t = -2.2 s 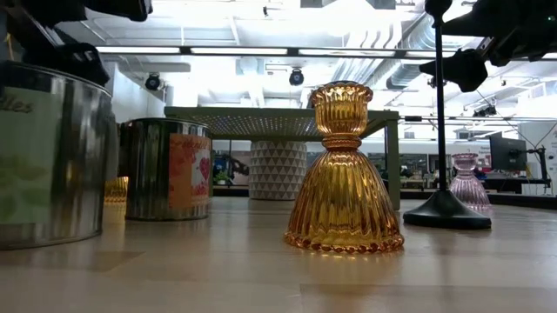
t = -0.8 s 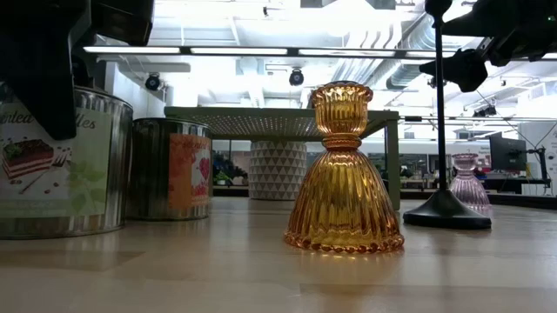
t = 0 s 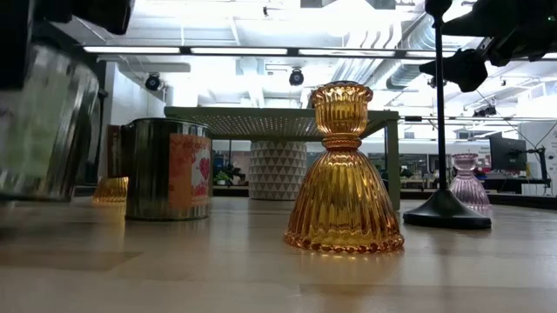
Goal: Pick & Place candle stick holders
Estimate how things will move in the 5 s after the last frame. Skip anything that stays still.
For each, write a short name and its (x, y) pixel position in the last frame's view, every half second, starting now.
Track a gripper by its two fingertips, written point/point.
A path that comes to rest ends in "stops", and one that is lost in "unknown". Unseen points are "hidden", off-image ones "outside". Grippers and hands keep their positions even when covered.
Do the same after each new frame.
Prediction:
candle tin with green label: (21, 120) (105, 53) (187, 2) (256, 17) (297, 45) (323, 71) (340, 79) (342, 85) stops
robot's left gripper: (33, 130)/(14, 89) (66, 34)/outside outside (252, 17)/outside (292, 57)/(304, 38) (314, 73)/(332, 56) (330, 87)/(358, 68) (324, 92)/(353, 75) (326, 91)/(356, 74) (326, 90)/(356, 74) (325, 80)/(353, 62)

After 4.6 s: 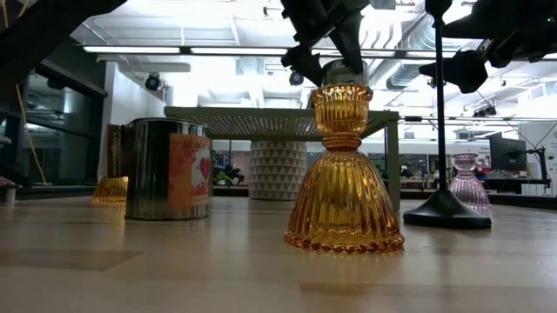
candle tin with orange label: (169, 170) (169, 170) (169, 170) (169, 170) (169, 170) (169, 170) (173, 169) (169, 168) (165, 168) (161, 168) (154, 168)
robot's left gripper: (326, 90)/(356, 74) (318, 75)/(344, 60) (255, 61)/(274, 46) (227, 60)/(263, 40) (165, 69)/(196, 60) (146, 116)/(171, 115) (142, 138)/(168, 138) (138, 147)/(161, 146) (134, 150)/(151, 151) (117, 157)/(133, 158) (116, 158)/(131, 158)

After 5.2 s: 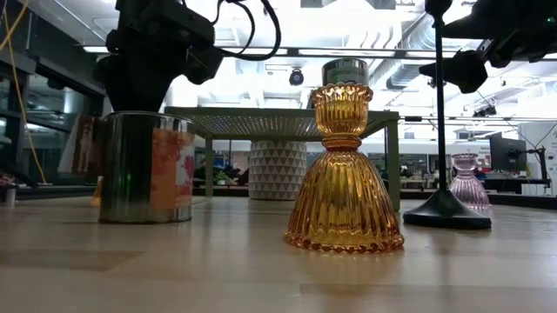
candle tin with orange label: (147, 167) (143, 167) (143, 167) (143, 167) (144, 167) (130, 167) (150, 129) (178, 83) (206, 48) (229, 61) (252, 75)
robot's left gripper: (114, 157)/(125, 157) (115, 157)/(123, 157) (115, 157)/(120, 157) (117, 157)/(120, 157) (123, 158)/(124, 158) (124, 139)/(124, 139) (130, 110)/(130, 110) (157, 61)/(157, 61) (193, 19)/(193, 19) (217, 24)/(217, 24) (234, 49)/(234, 49)

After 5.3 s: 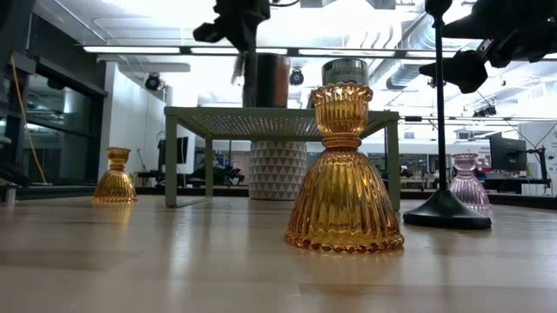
candle tin with orange label: (266, 83) (292, 93) (305, 95) stops
robot's left gripper: (250, 63)/(250, 63) (275, 80)/(275, 80) (289, 83)/(289, 83) (290, 83)/(290, 83) (290, 82)/(290, 82) (285, 81)/(290, 78) (266, 54)/(281, 43) (247, 11)/outside (182, 29)/(191, 22) (126, 75)/(137, 71) (103, 111)/(132, 110)

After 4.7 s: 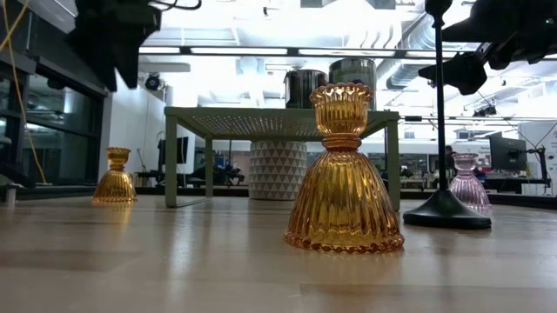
robot's left gripper: (114, 92)/(133, 90) (100, 119)/(130, 114) (110, 124)/(134, 119) (107, 142)/(132, 136) (102, 155)/(124, 154) (109, 148)/(133, 145) (112, 153)/(136, 152) (112, 160)/(141, 161) (119, 165)/(136, 165) stops

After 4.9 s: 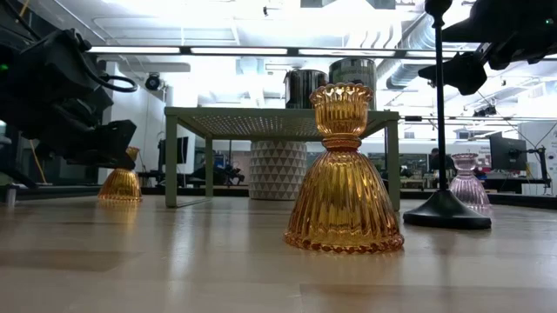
amber glass candlestick holder: (123, 175) (123, 175) (129, 163) (136, 148) (144, 133) (158, 95) (179, 71) (218, 69) (249, 86) (260, 99) (264, 104)
robot's left gripper: (124, 165)/(132, 165) (124, 165)/(132, 165) (125, 163)/(133, 163) (133, 155)/(140, 156) (144, 127)/(151, 128) (161, 82)/(168, 83) (181, 60)/(187, 59) (219, 60)/(224, 58) (251, 79)/(256, 78) (261, 93)/(266, 92) (262, 98)/(268, 97)

